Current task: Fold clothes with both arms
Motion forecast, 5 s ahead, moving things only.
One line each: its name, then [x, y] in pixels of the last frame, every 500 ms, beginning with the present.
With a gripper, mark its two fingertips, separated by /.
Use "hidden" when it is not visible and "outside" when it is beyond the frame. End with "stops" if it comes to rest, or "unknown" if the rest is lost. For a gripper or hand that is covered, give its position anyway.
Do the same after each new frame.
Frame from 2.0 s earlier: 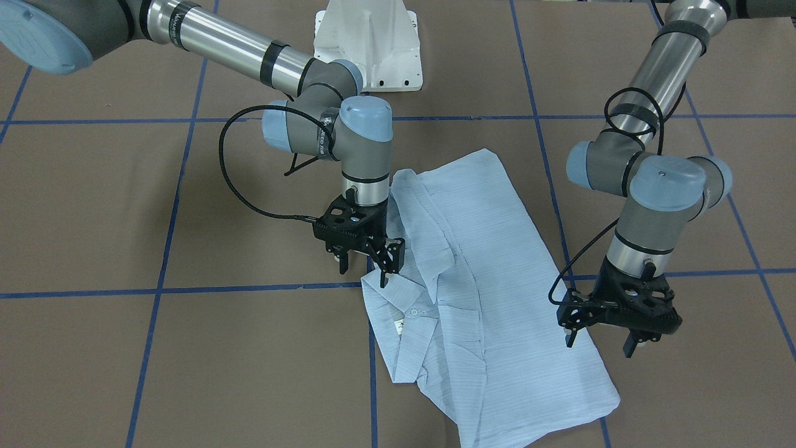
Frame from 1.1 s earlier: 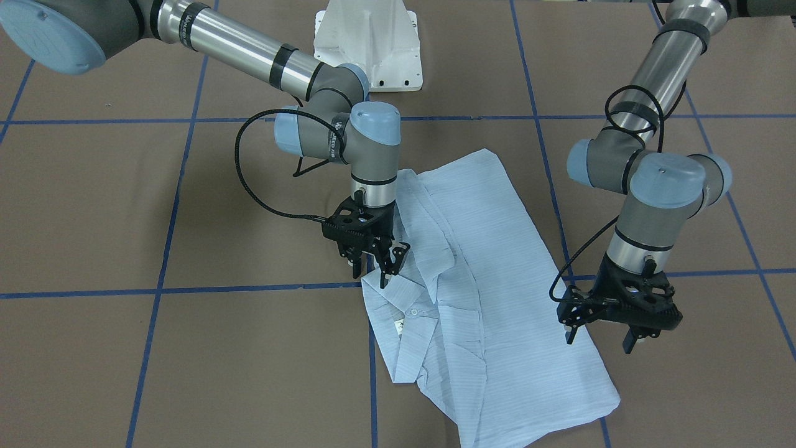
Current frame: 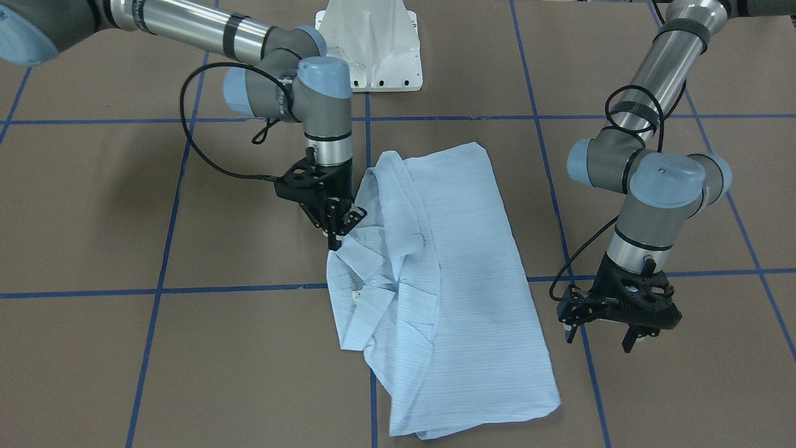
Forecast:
light blue shirt: [439, 294] [404, 283] [379, 275] stops
robot's left gripper: [623, 349]/[570, 339] [622, 347]/[569, 338] [621, 347]/[568, 337] [620, 345]/[567, 335] [623, 333]/[571, 323] [622, 332]/[570, 321] [620, 331]/[568, 320] stops
robot's right gripper: [336, 250]/[335, 249] [283, 222]/[282, 221] [276, 223]/[274, 222] [280, 232]/[251, 228] [330, 234]/[283, 226] [368, 239]/[325, 231] [384, 236]/[343, 228] [382, 238]/[341, 230] [378, 240]/[338, 232] [371, 239]/[331, 231] [363, 239]/[323, 232]

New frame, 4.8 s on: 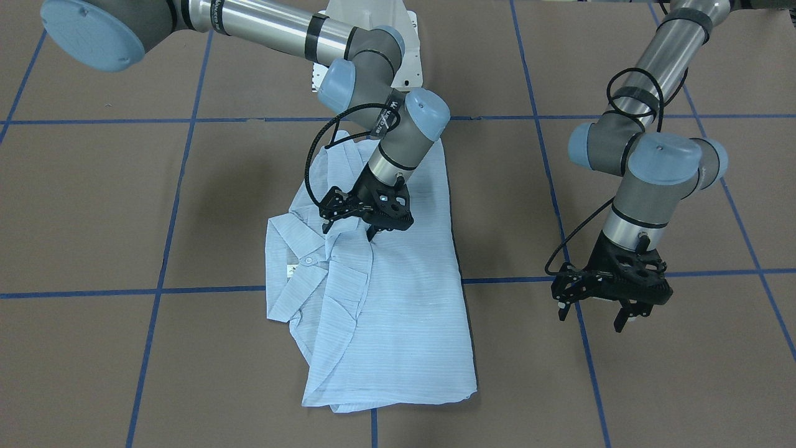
robot's left gripper: [614, 328]/[563, 318] [616, 327]/[564, 317] [615, 327]/[564, 316] [615, 326]/[564, 315] [607, 318]/[557, 308] [545, 240]/[501, 228] [471, 163]/[432, 156] [457, 152]/[420, 147] [453, 154]/[421, 150] [443, 150]/[422, 148] [433, 149]/[432, 149]
robot's right gripper: [365, 239]/[326, 231] [354, 237]/[314, 229] [307, 234]/[265, 228] [234, 234]/[187, 229] [260, 223]/[211, 223] [277, 184]/[230, 188] [280, 174]/[238, 180] [284, 173]/[242, 178] stops

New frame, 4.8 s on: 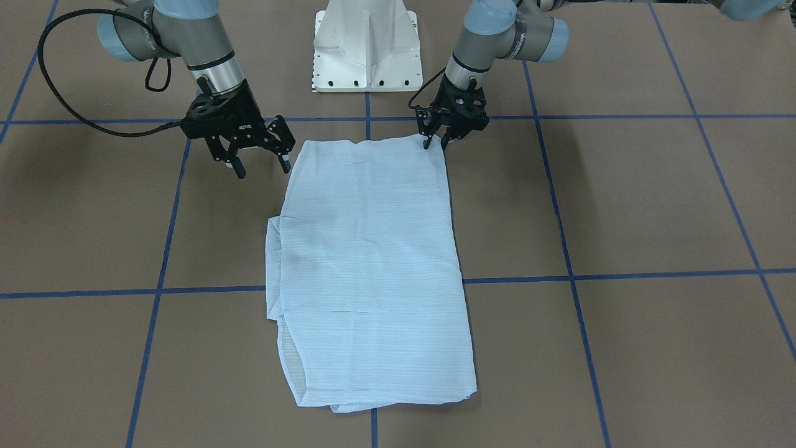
robot's right gripper: [288, 172]/[247, 177] [291, 170]/[252, 172] [315, 156]/[284, 145] [334, 142]/[311, 129] [345, 145]/[323, 133] [344, 151]/[324, 139] [342, 154]/[324, 142] [342, 155]/[326, 145] [346, 157]/[332, 148] [341, 156]/[338, 154] [340, 155]/[340, 155]

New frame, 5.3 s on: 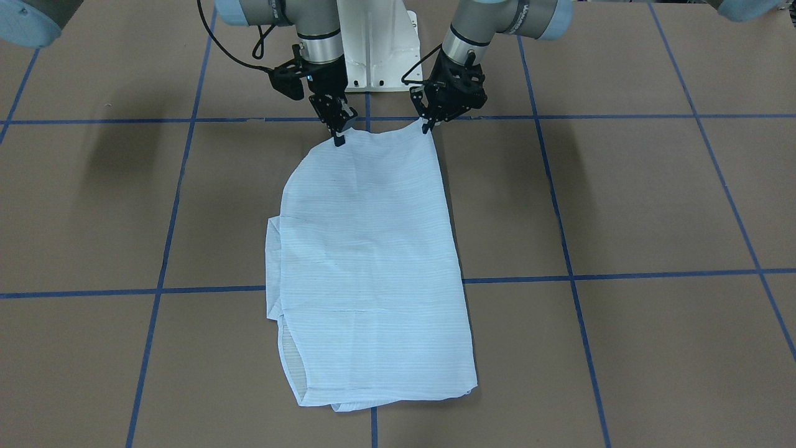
light blue shirt: [371, 271] [367, 221] [363, 171] [362, 181] [362, 199] [362, 206] [362, 213] [362, 218] stops
robot's left gripper: [425, 133]/[425, 133] [428, 67]/[428, 67] [424, 40]/[424, 40] [441, 117]/[440, 117] [439, 216]/[438, 216] [438, 261]/[437, 261] [440, 266]/[436, 265] [462, 246]/[420, 241] [452, 252]/[409, 248] [455, 286]/[410, 286] [473, 306]/[426, 305]
robot's right gripper: [340, 145]/[339, 144] [320, 70]/[320, 70] [324, 58]/[323, 58] [338, 115]/[337, 115] [338, 185]/[337, 185] [336, 236]/[335, 235] [338, 245]/[330, 241] [336, 241]/[298, 231] [315, 226]/[270, 219] [315, 225]/[271, 219] [326, 228]/[282, 223]

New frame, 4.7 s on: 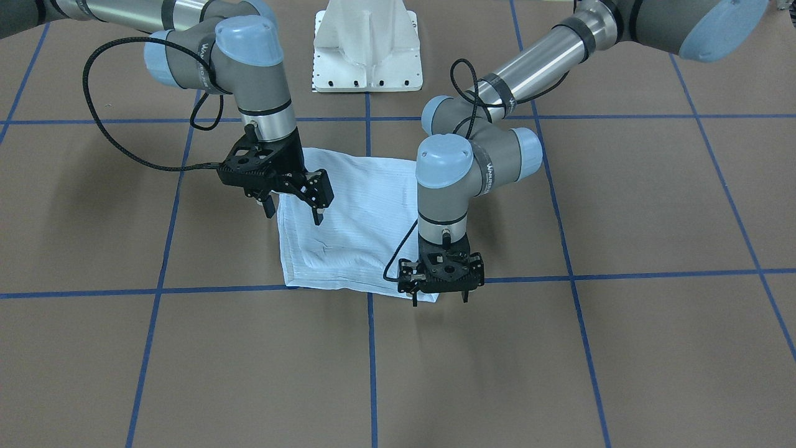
robot's left gripper: [461, 298]/[416, 301] [489, 300]/[441, 295] [511, 291]/[461, 283] stops
robot's right gripper: [318, 223]/[274, 217] [335, 237]/[292, 234] [352, 261]/[310, 263] [344, 268]/[306, 272] [336, 271]/[303, 274] [329, 273]/[313, 274] [314, 278]/[314, 278] [294, 284]/[294, 284] [310, 276]/[297, 277] [324, 264]/[291, 266] [327, 259]/[299, 261]

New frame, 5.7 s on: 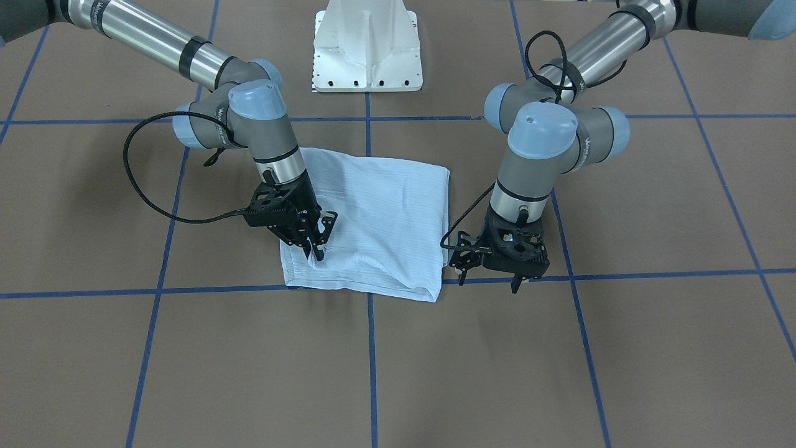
robot's left gripper: [511, 290]/[463, 282] [511, 290]/[463, 282] [511, 290]/[463, 282] [513, 278]/[464, 269] [555, 217]/[503, 206] [695, 192]/[636, 176] outside/[759, 164] outside outside stops
robot's right gripper: [323, 259]/[310, 260] [299, 262]/[298, 262] [297, 263]/[285, 263] [298, 251]/[255, 250] [209, 228]/[151, 229] [33, 223]/outside outside outside outside stops

